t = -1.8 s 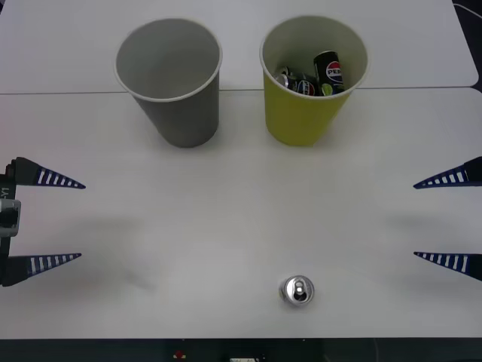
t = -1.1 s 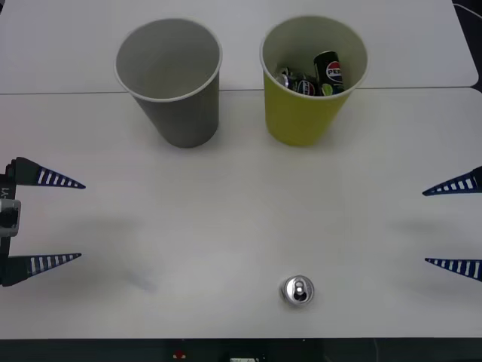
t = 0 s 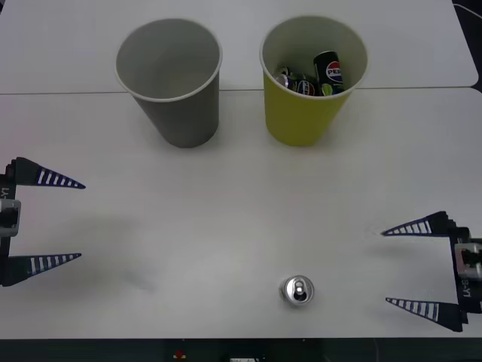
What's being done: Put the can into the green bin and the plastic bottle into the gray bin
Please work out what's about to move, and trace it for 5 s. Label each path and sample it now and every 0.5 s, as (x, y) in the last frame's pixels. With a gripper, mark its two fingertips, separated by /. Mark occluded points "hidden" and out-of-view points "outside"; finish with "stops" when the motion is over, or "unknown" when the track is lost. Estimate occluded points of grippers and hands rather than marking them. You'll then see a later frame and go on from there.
black Pepsi can: (297, 290) (297, 290) (297, 290) (297, 290) (299, 287) (301, 284) (306, 279) (312, 272) (326, 245) (350, 226) (374, 205)
robot's right gripper: (389, 297)/(386, 236) (354, 306)/(355, 248) (324, 309)/(328, 254) (298, 313)/(303, 259) (285, 309)/(290, 262) (287, 289)/(288, 282) (287, 285)/(287, 281) (297, 273)/(297, 269) (310, 244)/(311, 240) (329, 224)/(331, 220) (357, 201)/(359, 198)

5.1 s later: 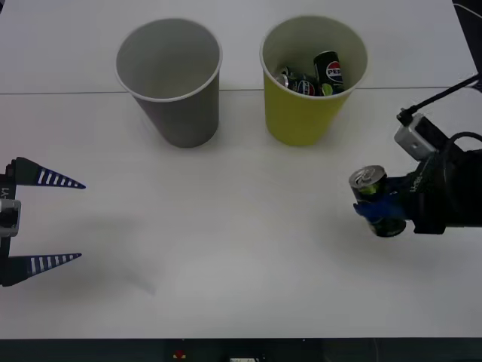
black Pepsi can: (378, 202) (384, 146) (380, 91) (358, 52) (340, 43) (328, 51) (312, 70) stops
robot's right gripper: (360, 198)/(362, 195) (375, 151)/(377, 148) (362, 91)/(364, 88) (338, 47)/(341, 45) (325, 46)/(328, 44) (317, 43)/(324, 37) (302, 56)/(335, 25) (319, 44)/(348, 11) (343, 69)/(365, 26) (377, 143)/(386, 87) (398, 193)/(398, 130)

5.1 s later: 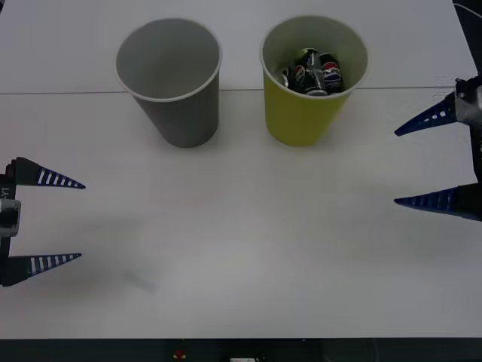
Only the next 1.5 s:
robot's right gripper: (401, 197)/(400, 134) (420, 222)/(414, 161) (422, 235)/(419, 174) (418, 239)/(417, 177)

